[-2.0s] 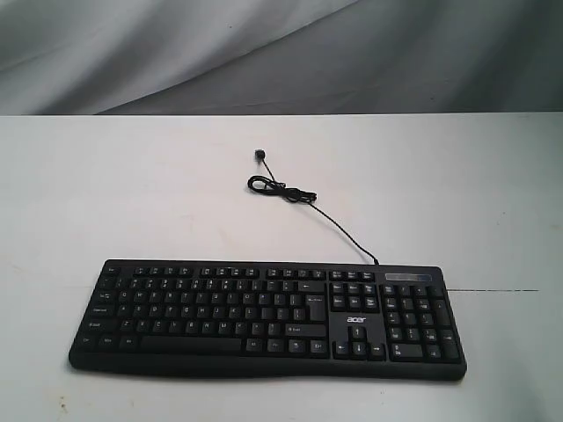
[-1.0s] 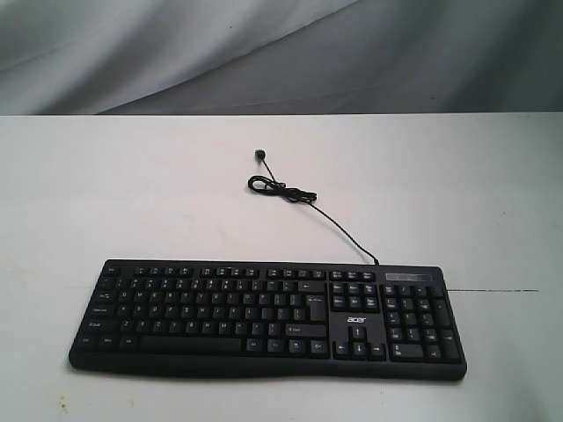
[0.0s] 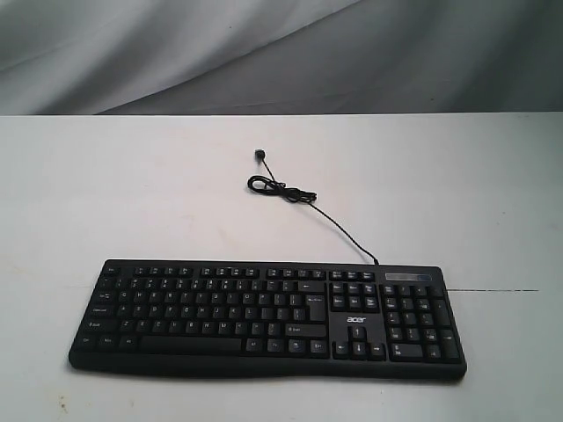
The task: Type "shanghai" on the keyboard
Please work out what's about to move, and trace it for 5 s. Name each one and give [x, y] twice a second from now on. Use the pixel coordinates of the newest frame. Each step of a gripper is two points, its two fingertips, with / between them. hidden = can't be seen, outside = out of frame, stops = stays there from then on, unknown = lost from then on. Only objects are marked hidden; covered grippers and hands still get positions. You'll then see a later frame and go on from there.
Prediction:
robot's right gripper: outside [321, 268]/[321, 268] [156, 247]/[156, 247] [113, 274]/[113, 274] [123, 298]/[123, 298] [119, 305]/[119, 305] [126, 305]/[126, 305] [127, 305]/[127, 305] [135, 310]/[135, 310] [127, 293]/[127, 293] [188, 292]/[188, 292]

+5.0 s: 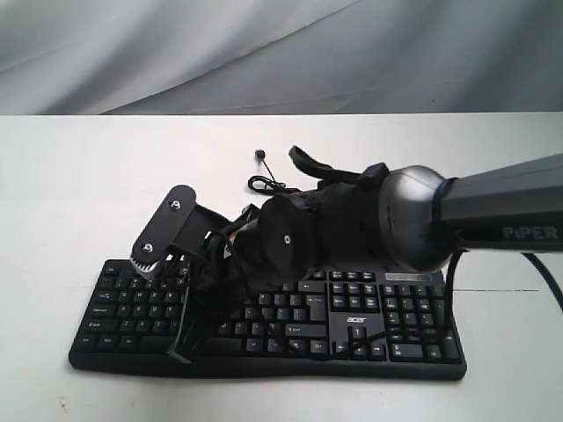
robot's right gripper: [188, 293]/[188, 293] [196, 310]/[196, 310] [198, 311]/[198, 311] [176, 280]/[176, 280] [111, 301]/[111, 301] [112, 303]/[112, 303] [114, 307]/[114, 307] [156, 291]/[156, 291] [197, 319]/[197, 319] [204, 318]/[204, 318] [197, 321]/[197, 321]

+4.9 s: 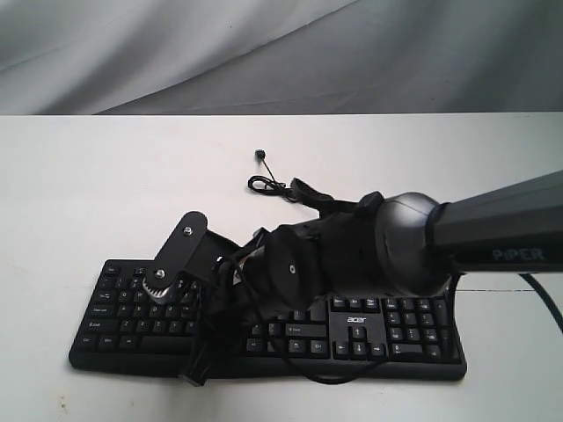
robot's right gripper: [200, 318]/[200, 318] [196, 321]/[196, 321] [198, 324]/[198, 324] [170, 298]/[170, 298] [175, 304]/[175, 304] [177, 311]/[177, 311] [171, 296]/[171, 296] [193, 293]/[193, 293] [197, 303]/[197, 303] [198, 307]/[198, 307] [199, 310]/[199, 310]

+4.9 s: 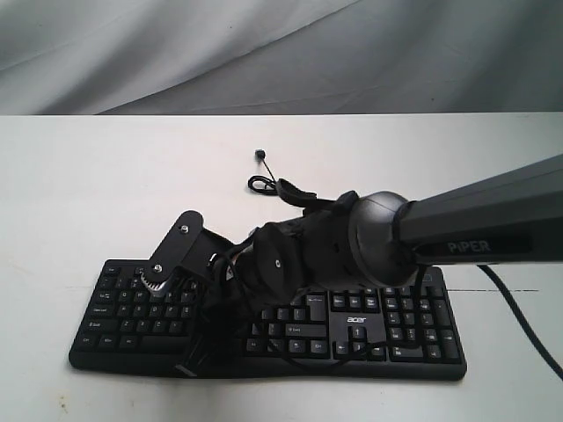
robot's right gripper: [201, 313]/[201, 313] [183, 285]/[183, 285] [116, 283]/[116, 283] [113, 301]/[113, 301] [116, 307]/[116, 307] [212, 276]/[212, 276] [230, 282]/[230, 282] [225, 284]/[225, 284] [229, 294]/[229, 294] [230, 297]/[230, 297] [225, 259]/[225, 259]

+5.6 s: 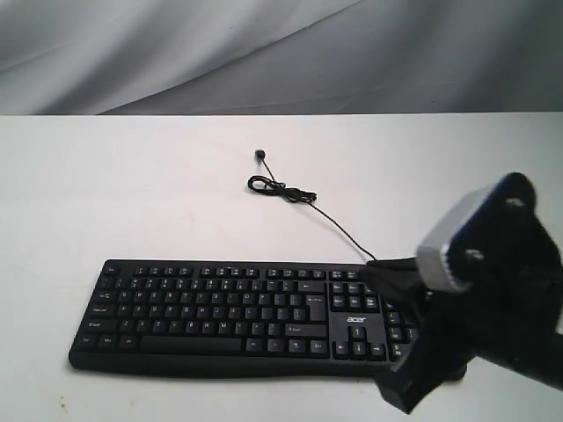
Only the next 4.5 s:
robot's right gripper: [368, 277]/[368, 277] [498, 215]/[498, 215] outside outside outside outside stops

